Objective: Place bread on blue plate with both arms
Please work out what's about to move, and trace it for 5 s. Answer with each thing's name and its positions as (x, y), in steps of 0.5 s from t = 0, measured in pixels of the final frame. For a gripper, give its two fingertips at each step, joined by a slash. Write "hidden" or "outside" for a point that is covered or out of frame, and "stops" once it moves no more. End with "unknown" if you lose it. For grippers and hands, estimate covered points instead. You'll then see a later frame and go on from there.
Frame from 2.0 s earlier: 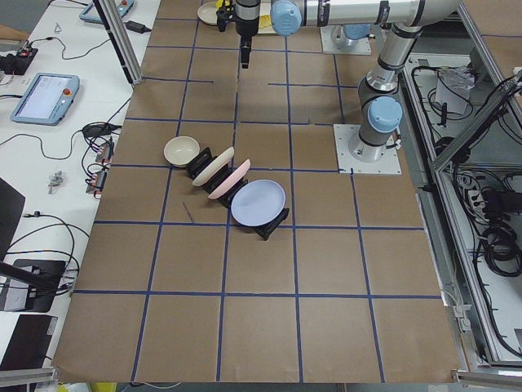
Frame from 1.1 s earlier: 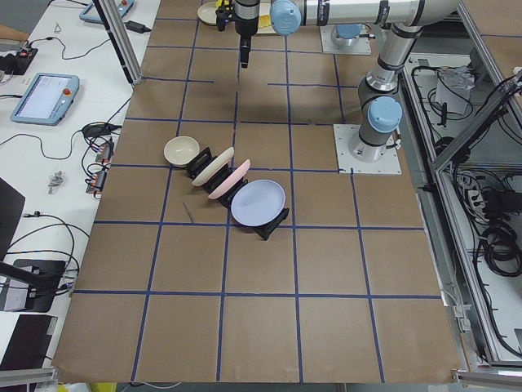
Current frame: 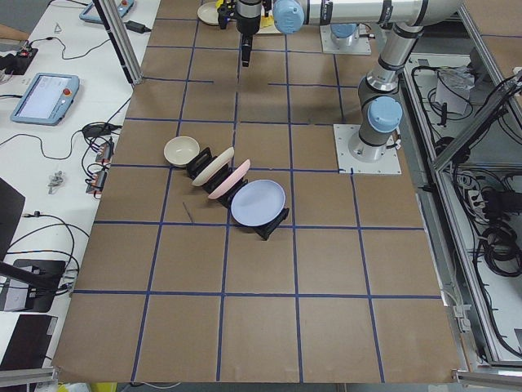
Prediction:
blue plate: (258, 203) (258, 203) (258, 203) (258, 203) (258, 203) (258, 203) (258, 203) (258, 203) (258, 203) (260, 196) (266, 181)
robot's left gripper: (246, 67)/(247, 49) (246, 67)/(248, 50) (242, 77)/(246, 60) (242, 83)/(247, 65) (243, 105)/(251, 87) (250, 158)/(262, 137) (254, 210)/(267, 187) (244, 227)/(256, 204) (239, 232)/(250, 211) (240, 228)/(247, 215) (238, 222)/(240, 220)
robot's right gripper: (265, 18)/(258, 10) (263, 19)/(255, 11) (261, 22)/(253, 14) (261, 25)/(254, 18) (264, 30)/(257, 24) (261, 28)/(258, 25) (253, 6)/(252, 5) outside outside stops

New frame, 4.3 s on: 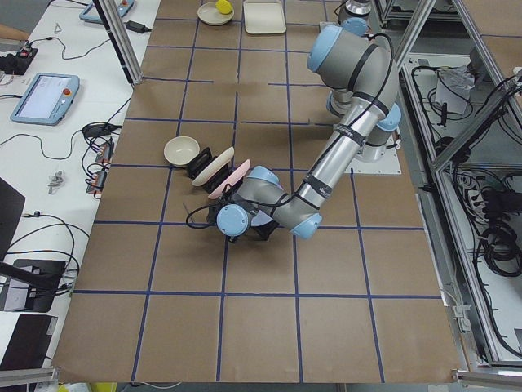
blue plate: (258, 203) (264, 187) (270, 172) (273, 152) (261, 100) (242, 73) (238, 64) (236, 58) (236, 60) (238, 67) (239, 73)
yellow bread: hidden hidden hidden hidden hidden hidden hidden (237, 8) (237, 17) (238, 33) (238, 48)
robot's left gripper: (238, 232)/(249, 211) (241, 224)/(243, 220) (239, 212)/(239, 210) (253, 171)/(254, 169) (241, 122)/(242, 120) (230, 90)/(230, 88) (232, 77)/(232, 76) (233, 68)/(233, 66) (232, 74)/(232, 64) (228, 85)/(229, 67) (225, 82)/(227, 63)
robot's right gripper: outside outside outside outside outside outside outside (240, 9)/(240, 8) (238, 21)/(238, 19) (241, 32)/(241, 30) (236, 52)/(236, 51)

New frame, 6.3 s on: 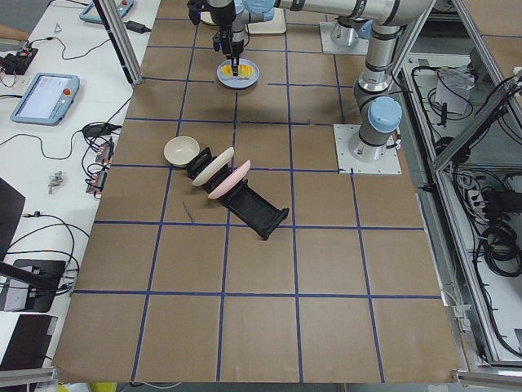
robot's right gripper: (235, 76)/(235, 75) (236, 78)/(236, 71) (235, 76)/(236, 65) (233, 48)/(234, 37) (236, 18)/(234, 6) outside outside outside stops

